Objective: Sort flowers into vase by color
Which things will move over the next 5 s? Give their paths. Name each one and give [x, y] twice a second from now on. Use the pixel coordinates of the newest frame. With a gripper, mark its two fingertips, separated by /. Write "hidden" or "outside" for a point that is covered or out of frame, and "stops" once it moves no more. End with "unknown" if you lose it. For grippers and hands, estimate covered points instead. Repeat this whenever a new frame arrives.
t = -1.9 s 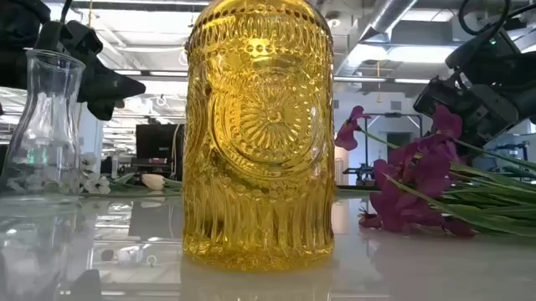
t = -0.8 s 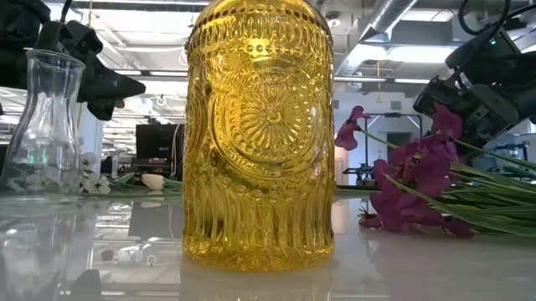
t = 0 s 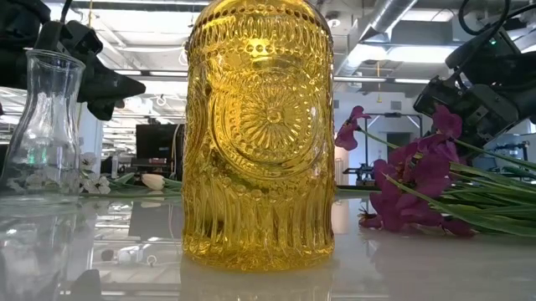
purple flower bunch: [441, 184] [441, 184] [441, 184] [441, 184] [441, 184] [441, 184] [441, 184] [442, 188] [408, 93] [381, 17] hidden
robot's left gripper: [143, 89]/[143, 89] [145, 83]/[145, 83] [150, 75]/[150, 75] [149, 66]/[149, 66] [149, 63]/[149, 63] [150, 68]/[149, 64] [150, 69]/[149, 63] [150, 68]/[149, 63] [150, 80]/[149, 77] stops
robot's right gripper: [400, 167]/[399, 168] [398, 163]/[397, 164] [378, 113]/[376, 115] [426, 116]/[418, 115] [439, 40]/[431, 52] outside outside outside [419, 65]/[420, 66] outside outside

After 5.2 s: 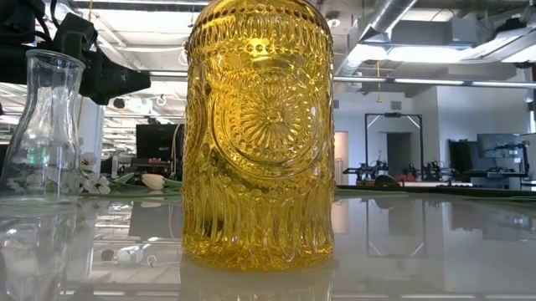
purple flower bunch: hidden [272, 46] [287, 113] stops
robot's left gripper: [150, 85]/[148, 81] [149, 85]/[148, 81] [149, 85]/[148, 82] [147, 71]/[145, 65] [117, 46]/[113, 33] [5, 83]/[5, 72] outside outside outside outside outside
robot's right gripper: outside outside outside outside/[419, 15] [380, 23]/[370, 52] [393, 24]/[376, 51] [392, 29]/[374, 54] [414, 16]/[387, 44] stops

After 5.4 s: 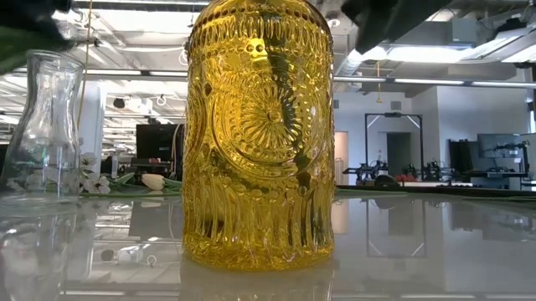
purple flower bunch: [287, 115] [287, 115] [287, 115] [287, 115] [287, 115] [287, 115] [287, 115] [287, 115] [285, 114] [281, 111] [274, 109]
robot's left gripper: [70, 39]/[70, 38] outside outside outside outside outside outside outside outside stops
robot's right gripper: [386, 42]/[360, 54] [295, 43]/[288, 25] outside outside outside outside outside outside outside outside outside

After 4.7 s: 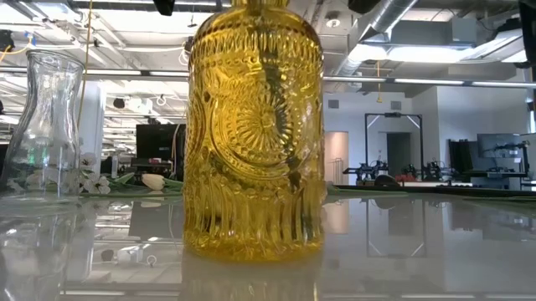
purple flower bunch: [279, 110] [274, 109] [273, 109] [271, 100] [273, 91] [289, 82] [318, 71] stops
yellow embossed glass vase: [255, 135] [252, 135] [251, 135] [260, 135] [268, 134] [290, 136] [325, 140] stops
robot's left gripper: outside outside outside outside outside outside [204, 6]/outside [213, 34]/[212, 21] [205, 50]/[204, 37] stops
robot's right gripper: outside outside outside outside outside outside/[325, 27] outside/[426, 41] [390, 111]/[382, 118] [361, 164]/[357, 162] [346, 189]/[342, 188] [359, 181]/[359, 181]

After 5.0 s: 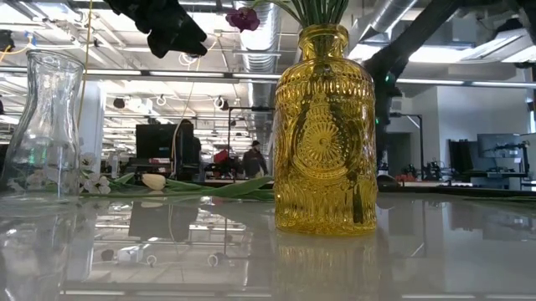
robot's left gripper: [206, 50]/[205, 39] [206, 34]/[203, 19] [205, 25]/[201, 9] [205, 25]/[200, 10] [209, 17]/[205, 1] [208, 18]/[203, 2] [207, 19]/[202, 2] stops
robot's right gripper: [359, 181]/[359, 181] [344, 50]/[344, 50] outside outside outside outside outside outside outside outside outside

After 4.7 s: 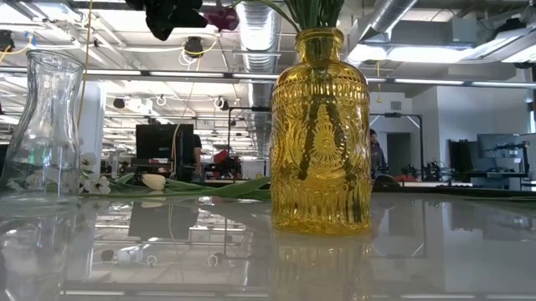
robot's left gripper: [206, 22]/[200, 6] [206, 22]/[201, 6] [206, 22]/[201, 6] [206, 22]/[200, 6] [206, 20]/[201, 4] [205, 23]/[199, 7] [203, 27]/[197, 12] [203, 27]/[197, 12] [203, 27]/[197, 12] [203, 28]/[197, 15] [155, 104]/[162, 101]
robot's right gripper: outside outside outside outside outside outside outside outside outside outside [305, 96]/[305, 97]

